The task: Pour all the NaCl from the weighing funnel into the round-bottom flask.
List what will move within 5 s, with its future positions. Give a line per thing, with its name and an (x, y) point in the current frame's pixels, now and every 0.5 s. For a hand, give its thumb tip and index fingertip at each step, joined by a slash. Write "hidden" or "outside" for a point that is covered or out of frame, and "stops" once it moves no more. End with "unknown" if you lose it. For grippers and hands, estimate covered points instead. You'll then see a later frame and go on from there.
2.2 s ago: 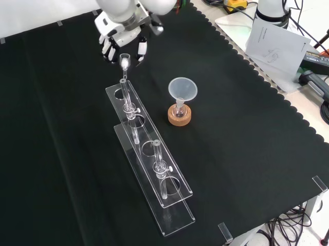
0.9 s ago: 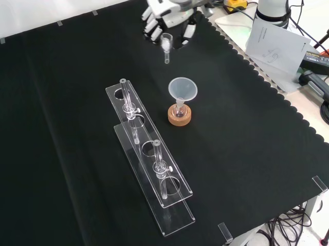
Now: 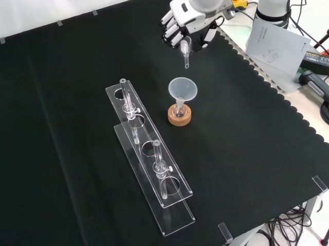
glass weighing funnel: (186, 50) (186, 53) (185, 56) (185, 58) (187, 60) (187, 61) (183, 60) stops
five-fingered robot hand: (199, 49)/(174, 47) (199, 52)/(173, 50) (199, 54)/(171, 53) (199, 56)/(170, 55) (201, 57)/(173, 57) (201, 58)/(172, 58) (197, 58)/(168, 57) (197, 58)/(169, 59) stops

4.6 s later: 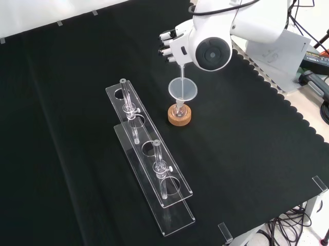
five-fingered robot hand: (196, 58)/(168, 61) (195, 58)/(167, 61) (195, 58)/(167, 61) (196, 59)/(168, 63) (196, 59)/(168, 63) (196, 60)/(167, 63) (195, 60)/(167, 64) (195, 61)/(167, 64) (195, 59)/(167, 62) (196, 56)/(167, 58) (198, 54)/(169, 52)

